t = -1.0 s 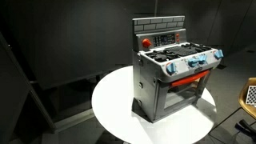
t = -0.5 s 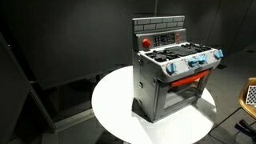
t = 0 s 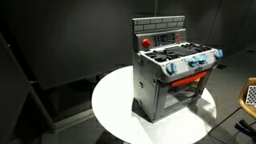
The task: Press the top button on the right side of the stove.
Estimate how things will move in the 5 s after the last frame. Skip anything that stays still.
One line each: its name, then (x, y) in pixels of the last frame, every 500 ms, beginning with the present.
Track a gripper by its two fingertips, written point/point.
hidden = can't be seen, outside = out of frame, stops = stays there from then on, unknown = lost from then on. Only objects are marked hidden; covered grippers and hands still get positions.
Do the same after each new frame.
black robot gripper: outside outside (228, 20)/(241, 17) (206, 25)/(220, 21) (193, 29)/(206, 26) (185, 31)/(198, 28) (180, 33)/(193, 31) (178, 35)/(190, 32) (177, 35)/(190, 32) (181, 35)/(193, 32) (184, 36)/(196, 33)

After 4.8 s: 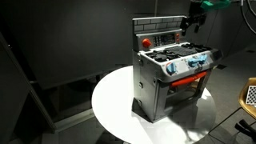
black robot gripper: (183, 36)/(196, 33) (184, 37)/(197, 34) (183, 37)/(196, 34) (182, 37)/(194, 34) (181, 36)/(193, 34) (180, 36)/(192, 34) (180, 36)/(192, 34) (182, 37)/(194, 34) (194, 37)/(206, 33) (213, 37)/(225, 33) (240, 41)/(251, 37)

